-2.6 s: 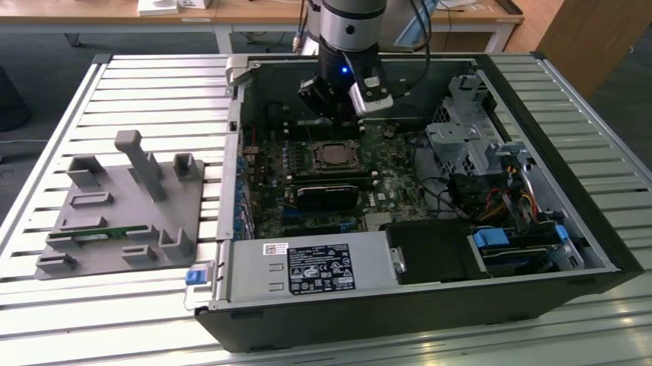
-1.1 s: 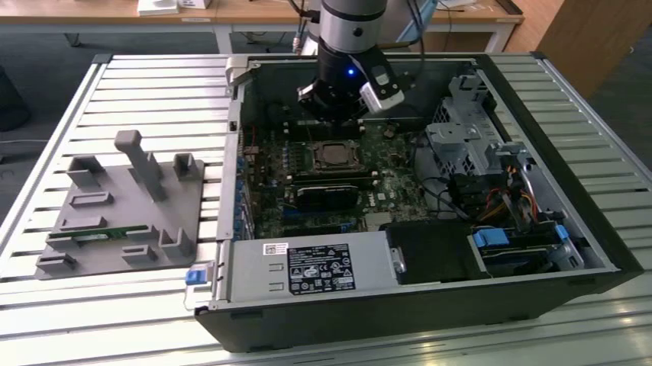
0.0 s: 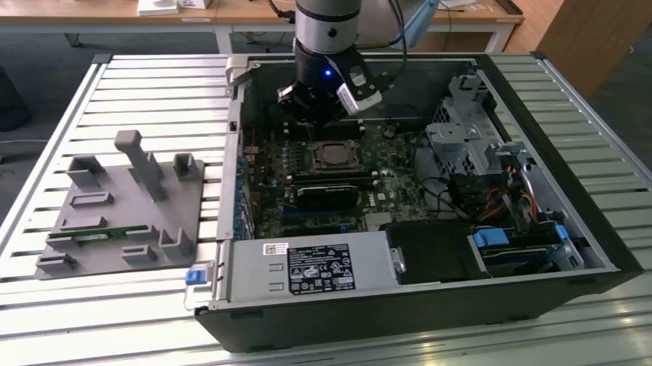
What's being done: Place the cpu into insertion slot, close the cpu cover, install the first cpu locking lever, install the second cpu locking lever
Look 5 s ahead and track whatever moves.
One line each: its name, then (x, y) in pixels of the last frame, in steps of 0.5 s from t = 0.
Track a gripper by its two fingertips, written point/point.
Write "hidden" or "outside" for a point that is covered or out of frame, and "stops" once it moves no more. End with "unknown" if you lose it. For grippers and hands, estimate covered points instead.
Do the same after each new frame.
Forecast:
metal cpu locking lever: (306, 129) (306, 129) (306, 129) (306, 129) (306, 129) (306, 129) (307, 129) (313, 127) (324, 131) (330, 133) (330, 133)
gripper: (318, 143)/(317, 143) (311, 143)/(310, 143) (305, 142)/(304, 142) (300, 139)/(300, 139) (297, 134)/(297, 134) (296, 130)/(296, 130) (298, 129)/(298, 129) (306, 129)/(306, 129) (315, 129)/(315, 129) stops

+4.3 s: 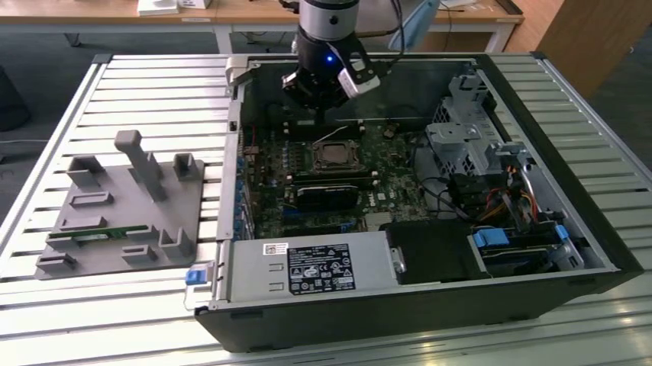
gripper: (318, 129)/(318, 129) (318, 129)/(318, 129) (319, 130)/(319, 130) (324, 132)/(324, 132) (326, 133)/(326, 134) (328, 135)/(328, 135) (331, 135)/(331, 135) (333, 135)/(333, 135) (335, 135)/(334, 135) stops

